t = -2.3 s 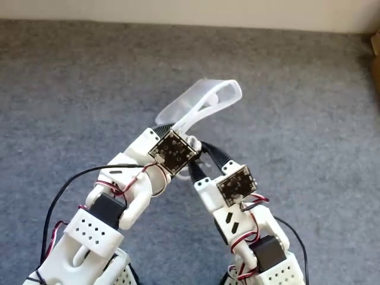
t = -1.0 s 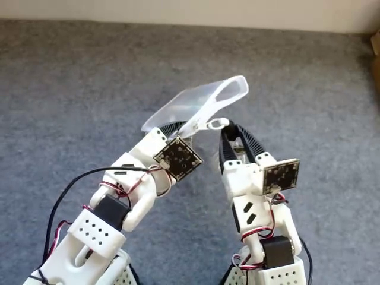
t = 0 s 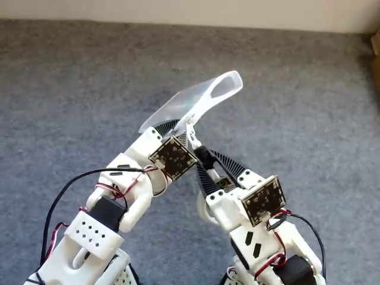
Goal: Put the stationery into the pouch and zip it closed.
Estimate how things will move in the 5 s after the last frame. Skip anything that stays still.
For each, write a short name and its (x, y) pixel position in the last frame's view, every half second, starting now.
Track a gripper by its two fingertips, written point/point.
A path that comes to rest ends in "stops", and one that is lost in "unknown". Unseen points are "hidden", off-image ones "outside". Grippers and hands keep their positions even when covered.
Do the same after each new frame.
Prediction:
right gripper: (197, 152)/(204, 148) (233, 122)/(237, 121) (211, 141)/(229, 132) (188, 150)/(205, 136) (189, 145)/(206, 132) (186, 144)/(205, 133) (189, 141)/(196, 138) (196, 138)/(202, 134) (194, 139)/(207, 132) (193, 134)/(205, 128) (190, 141)/(202, 132)

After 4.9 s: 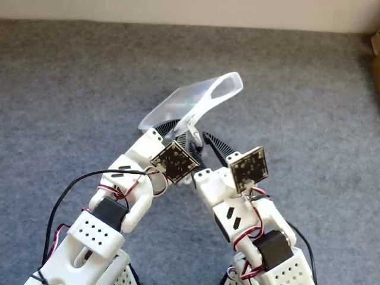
clear zipper pouch: (191, 105) (191, 105) (191, 105) (191, 105) (188, 107) (161, 123) (155, 123) (153, 123) stops
left gripper: (183, 119)/(187, 122) (183, 119)/(187, 122) (183, 120)/(187, 122) (183, 120)/(187, 122) (180, 121)/(185, 124) (148, 141)/(153, 143) (141, 143)/(147, 145) (139, 142)/(145, 145) (136, 141)/(142, 144) stops
right gripper: (190, 142)/(204, 132) (189, 138)/(197, 132) (199, 134)/(204, 131) (218, 129)/(222, 127) (229, 131)/(233, 129) (188, 177)/(205, 160) (162, 180)/(179, 162) (155, 173)/(172, 157) (149, 166)/(165, 152) (144, 159)/(156, 149) (144, 159)/(151, 153)

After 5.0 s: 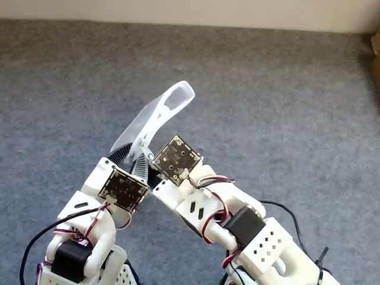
left gripper: (135, 141)/(141, 144) (141, 144)/(147, 147) (142, 144)/(148, 147) (140, 143)/(147, 146) (138, 142)/(145, 145) (139, 142)/(146, 146) (141, 142)/(148, 146) (142, 143)/(149, 146) (143, 144)/(150, 147) (142, 147)/(149, 150) (143, 147)/(152, 152)
right gripper: (144, 159)/(151, 153) (167, 135)/(176, 128) (170, 134)/(179, 128) (163, 141)/(171, 135) (155, 147)/(163, 140) (168, 126)/(176, 119) (195, 88)/(202, 82) (206, 73)/(213, 68) (209, 84)/(216, 80) (209, 114)/(216, 110) (205, 122)/(212, 118)

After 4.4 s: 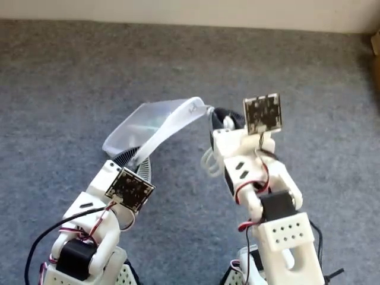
clear zipper pouch: (153, 127) (153, 127) (153, 127) (153, 127) (154, 131) (155, 139) (152, 137) (151, 134) (148, 143) (145, 149) (145, 149)
left gripper: (142, 147)/(148, 150) (143, 147)/(152, 152) (143, 147)/(155, 154) (144, 147)/(159, 156) (150, 156)/(166, 169) (136, 164)/(173, 182) (121, 165)/(164, 180) (114, 167)/(157, 174) (92, 170)/(141, 170) (82, 174)/(124, 173) (90, 181)/(110, 183)
right gripper: (210, 113)/(217, 108) (206, 121)/(213, 116) (201, 129)/(208, 124) (197, 137)/(204, 132) (202, 152)/(210, 147) (212, 178)/(221, 171) (223, 191)/(236, 183) (236, 185)/(249, 182) (236, 185)/(249, 182) (236, 187)/(248, 183) (236, 193)/(247, 188)

